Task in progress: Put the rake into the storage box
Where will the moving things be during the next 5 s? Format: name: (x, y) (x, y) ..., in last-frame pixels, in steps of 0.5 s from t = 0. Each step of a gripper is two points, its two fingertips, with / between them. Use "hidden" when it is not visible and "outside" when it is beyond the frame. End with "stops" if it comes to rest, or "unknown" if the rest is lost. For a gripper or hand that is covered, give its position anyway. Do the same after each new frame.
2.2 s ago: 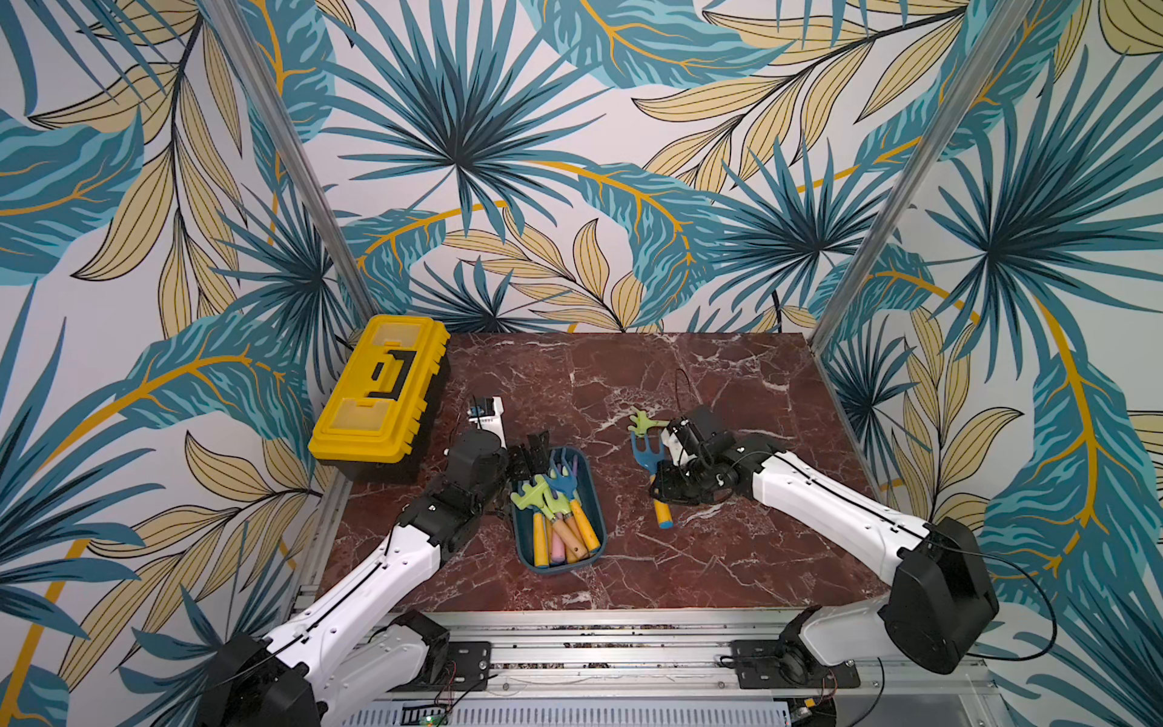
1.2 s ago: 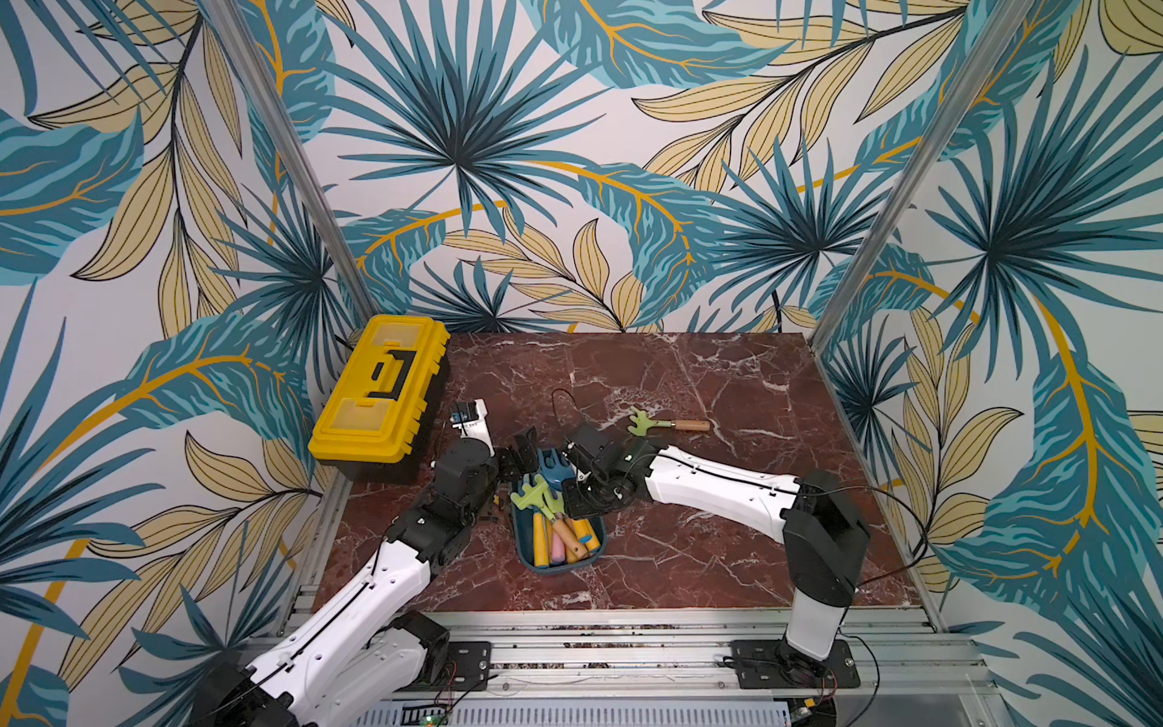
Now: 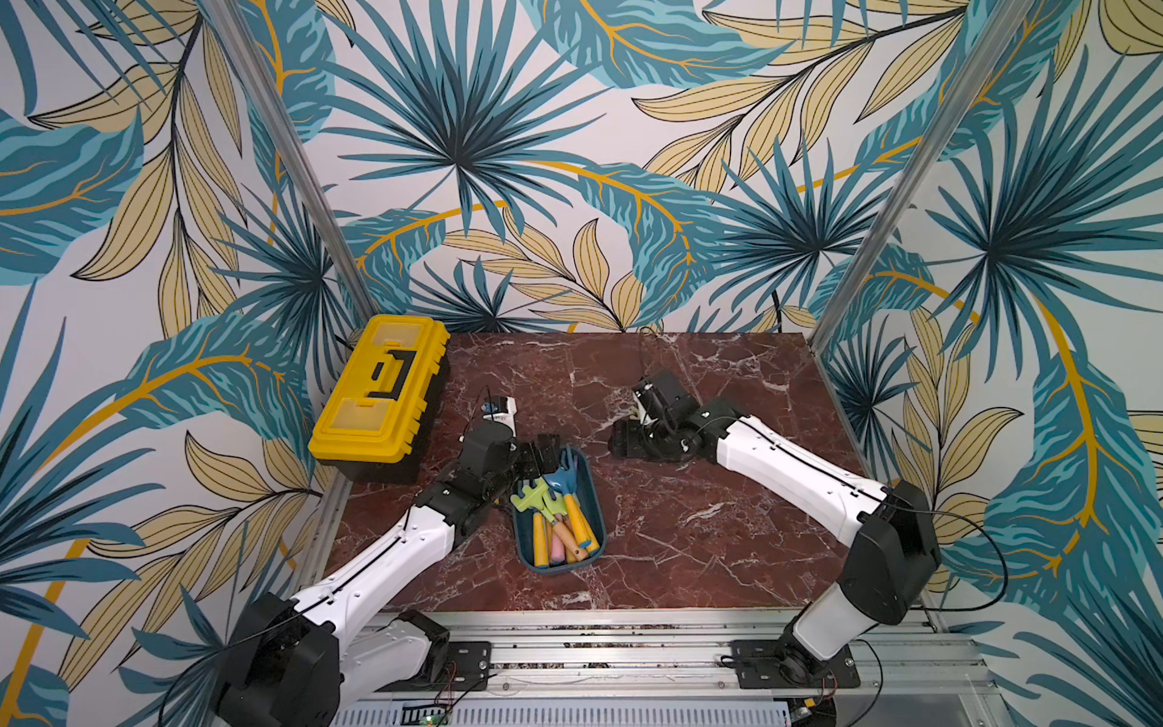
green rake with wooden handle: (667, 423) (667, 423) (666, 426) (664, 431) (665, 438) (668, 440) hidden hidden (645, 414) (603, 463) (561, 511)
robot's left gripper: (516, 444)/(558, 438) (554, 430)/(595, 423) (563, 436)/(603, 427) (582, 439)/(621, 430) (627, 429)/(670, 427) (645, 438)/(682, 441) (650, 450)/(673, 454) (651, 448)/(662, 450) (649, 427)/(661, 429) (585, 489)/(599, 489) (545, 529)/(559, 527)
robot's right gripper: (609, 446)/(645, 449) (665, 385)/(693, 396) (671, 401)/(692, 412) (660, 453)/(682, 464) (696, 443)/(723, 457) (723, 446)/(763, 462) (723, 450)/(763, 464) (721, 452)/(762, 465) (720, 453)/(765, 467) stops

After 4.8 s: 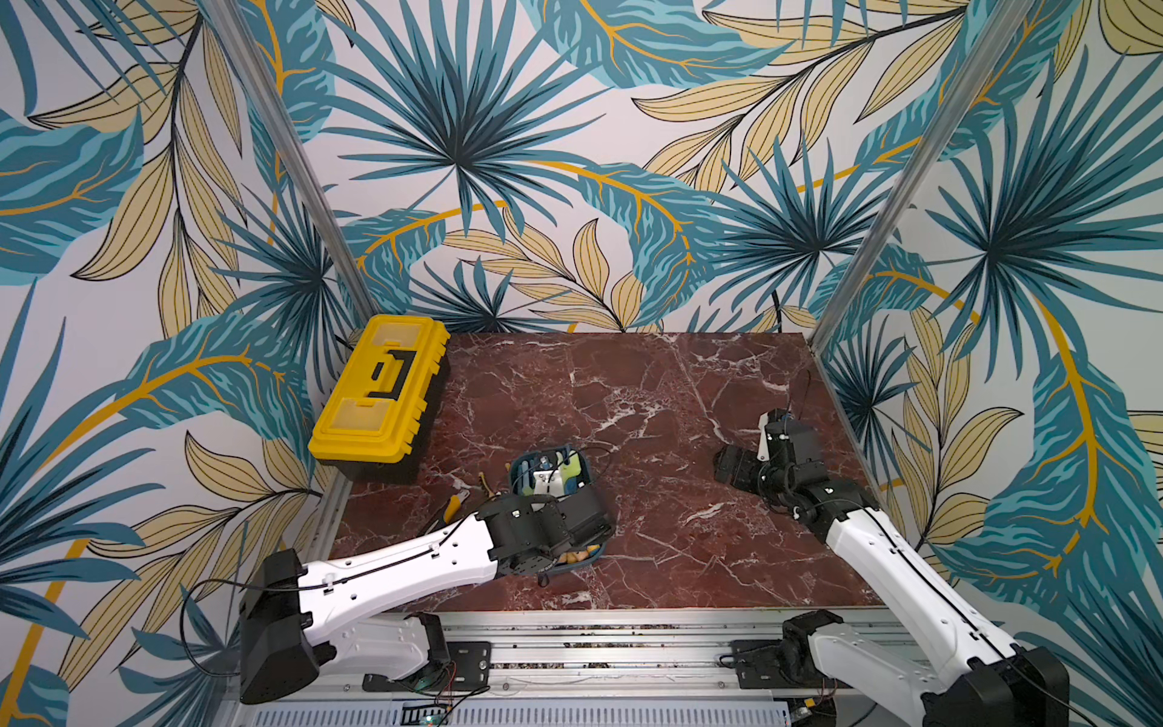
green rake with wooden handle: (565, 507) (554, 518) (554, 520) (558, 522) (558, 526) (558, 527) (557, 519) (556, 529) stops
robot's right gripper: (715, 458)/(759, 473) (712, 460)/(756, 474) (708, 462)/(751, 475) (705, 463)/(747, 476) (698, 461)/(739, 473) stops

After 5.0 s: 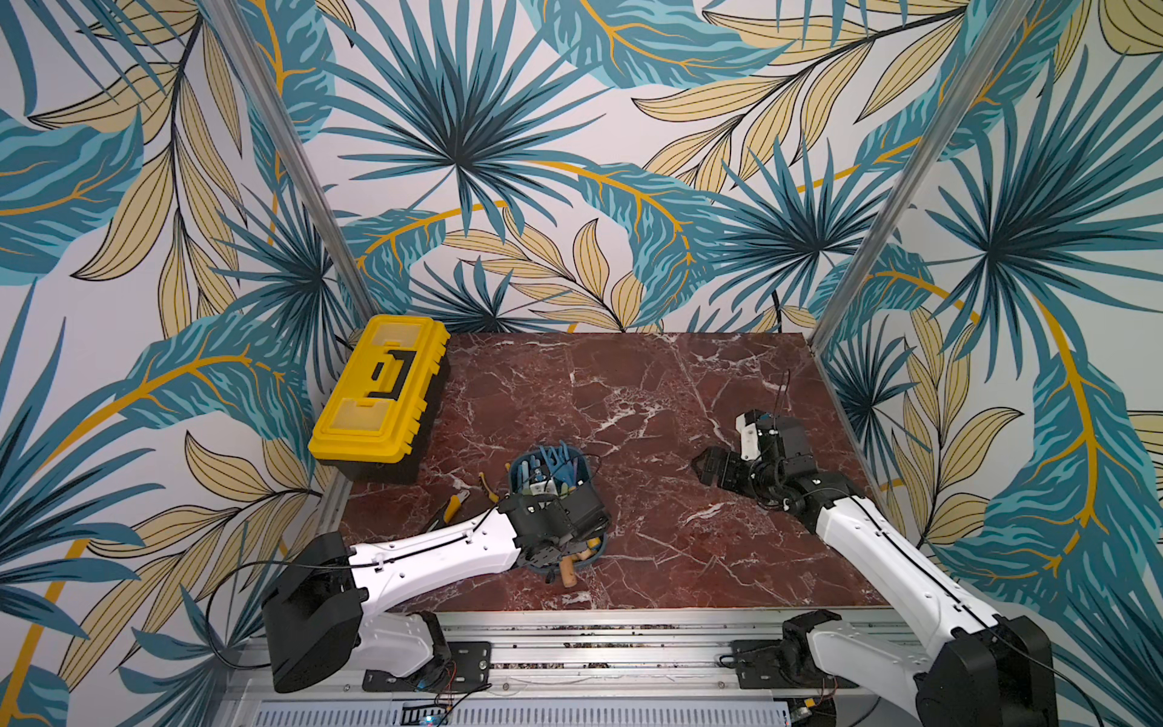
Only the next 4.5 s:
green rake with wooden handle: (560, 534) (552, 533) (552, 514) stops
robot's left gripper: (554, 537)/(565, 534) (543, 533)/(554, 531) (536, 514)/(547, 512) (534, 516)/(564, 510) (514, 484)/(567, 476) (464, 471)/(518, 462) (434, 454)/(485, 448) (427, 443)/(475, 441) (435, 434)/(481, 434) (439, 432)/(484, 434)
robot's right gripper: (693, 463)/(732, 475) (693, 463)/(732, 475) (693, 463)/(732, 475) (689, 464)/(728, 476) (653, 470)/(690, 466) (687, 449)/(735, 438) (739, 426)/(793, 429) (761, 441)/(810, 454) (743, 437)/(788, 446) (733, 429)/(778, 435)

